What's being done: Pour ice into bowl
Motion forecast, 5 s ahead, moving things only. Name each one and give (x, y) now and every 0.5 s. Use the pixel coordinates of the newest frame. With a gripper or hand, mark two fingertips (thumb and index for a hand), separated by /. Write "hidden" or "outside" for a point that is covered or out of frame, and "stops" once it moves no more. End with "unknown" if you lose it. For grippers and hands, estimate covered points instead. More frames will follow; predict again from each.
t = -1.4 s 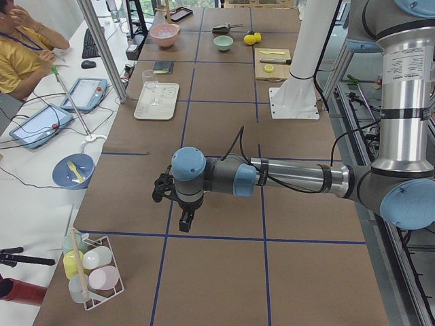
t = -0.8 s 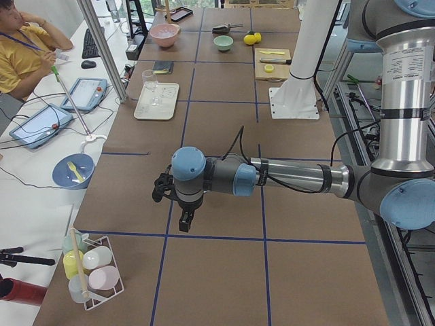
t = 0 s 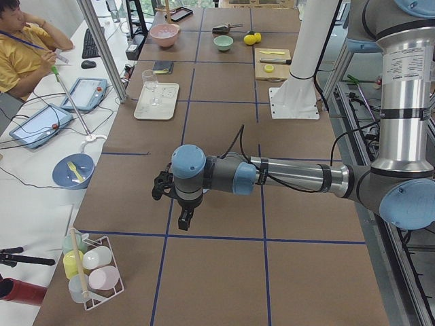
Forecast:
green bowl: (223, 43) (223, 43) (223, 43) (223, 43) (223, 43) (223, 43) (222, 44) (219, 45) (217, 47) (217, 61) (217, 76)
robot's right gripper: (217, 7)/(216, 1) (216, 9)/(213, 4) (217, 19)/(214, 14) (222, 32)/(219, 26) (224, 38)/(222, 33) (225, 40)/(223, 35) (225, 40)/(224, 38) (221, 40)/(221, 39) (216, 43)/(216, 43) (215, 56)/(215, 56) (216, 71)/(216, 71)

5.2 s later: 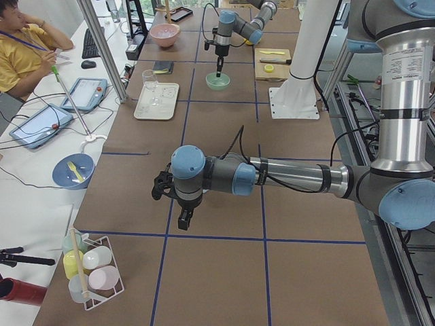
green bowl: (217, 81) (217, 95) (216, 109) stops
hand on the left: (24, 23)/(19, 18) (24, 23)/(19, 18) (24, 23)/(19, 18) (24, 23)/(19, 18) (24, 23)/(19, 18) (24, 23)/(19, 18) (24, 24)/(19, 19) (24, 25)/(21, 22) (24, 25)/(25, 29) (24, 26)/(29, 33) (24, 26)/(29, 34)
robot's left gripper: (186, 225)/(194, 202) (186, 225)/(194, 202) (186, 225)/(194, 202) (187, 226)/(194, 202) (186, 225)/(194, 202) (184, 220)/(193, 197) (177, 214)/(188, 192) (160, 196)/(177, 178) (155, 171)/(170, 153) (166, 161)/(176, 144) (190, 176)/(197, 159)
robot's right gripper: (218, 77)/(218, 76) (214, 97)/(214, 96) (216, 105)/(216, 104) (216, 106)/(217, 106) (205, 101)/(207, 95) (189, 69)/(190, 61) (187, 40)/(184, 33) (194, 18)/(190, 12) (201, 13)/(198, 7) stops

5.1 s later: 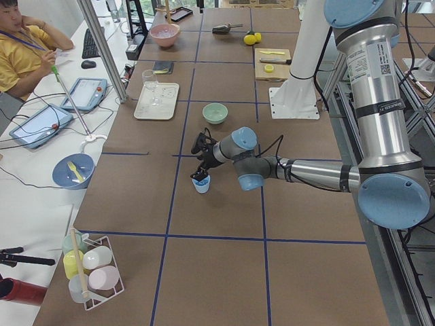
robot's left gripper: (192, 177)/(198, 160) (206, 184)/(210, 167) (209, 191)/(212, 174) (205, 194)/(208, 178) (203, 193)/(206, 177) (200, 195)/(203, 179) (195, 192)/(198, 176) stops

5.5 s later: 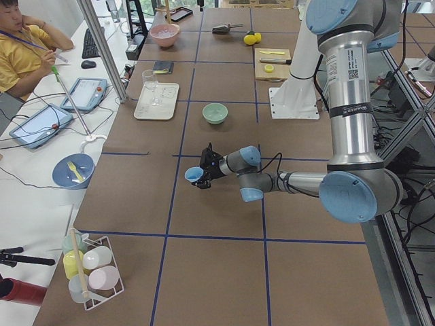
light blue cup: (194, 176) (189, 154) (183, 133) (183, 124) (184, 119) (185, 113) (192, 112) (199, 110) (204, 108) stops
robot's left gripper: (192, 184)/(195, 172) (189, 165)/(194, 155) (177, 137)/(185, 131) (171, 119)/(179, 114) (170, 112)/(179, 111) (179, 112)/(187, 113) (190, 110)/(196, 114) (196, 105)/(200, 112) (199, 102)/(203, 112) stops
robot's right gripper: (202, 11)/(200, 5) (203, 11)/(200, 5) (203, 11)/(200, 5) (204, 10)/(201, 4) (208, 8)/(207, 3) (214, 7)/(214, 1) stops

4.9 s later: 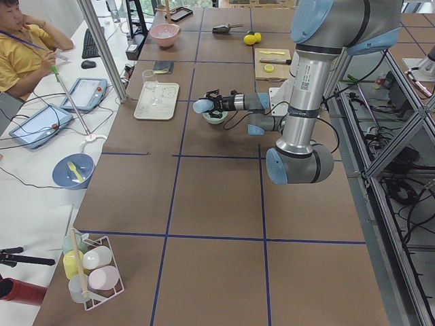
light blue cup: (203, 106) (203, 105) (204, 105) (204, 102) (203, 99) (204, 98) (206, 97) (200, 111) (192, 130) (191, 149) (191, 168)
robot's left gripper: (199, 99)/(201, 111) (199, 99)/(200, 111) (200, 98)/(201, 110) (200, 96)/(201, 108) (199, 91)/(201, 102) (199, 93)/(202, 100) (200, 98)/(205, 96) (196, 105)/(202, 99) (185, 131)/(191, 124) (185, 165)/(190, 155) (188, 186)/(190, 174)

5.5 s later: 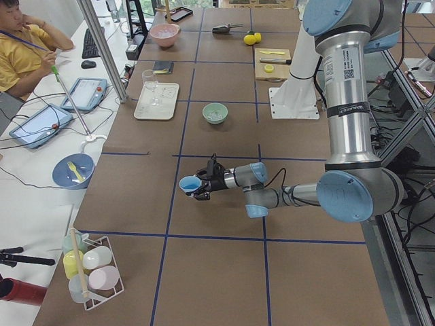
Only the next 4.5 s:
light blue cup: (191, 185) (196, 185) (201, 185) (203, 184) (204, 184) (205, 182) (204, 184) stops
robot's left gripper: (186, 193)/(188, 181) (192, 194)/(194, 182) (196, 193)/(198, 181) (199, 192)/(201, 181) (200, 194)/(203, 178) (200, 184)/(205, 169) (195, 181)/(202, 166) (183, 180)/(193, 166) (171, 190)/(185, 176) (165, 205)/(178, 187)

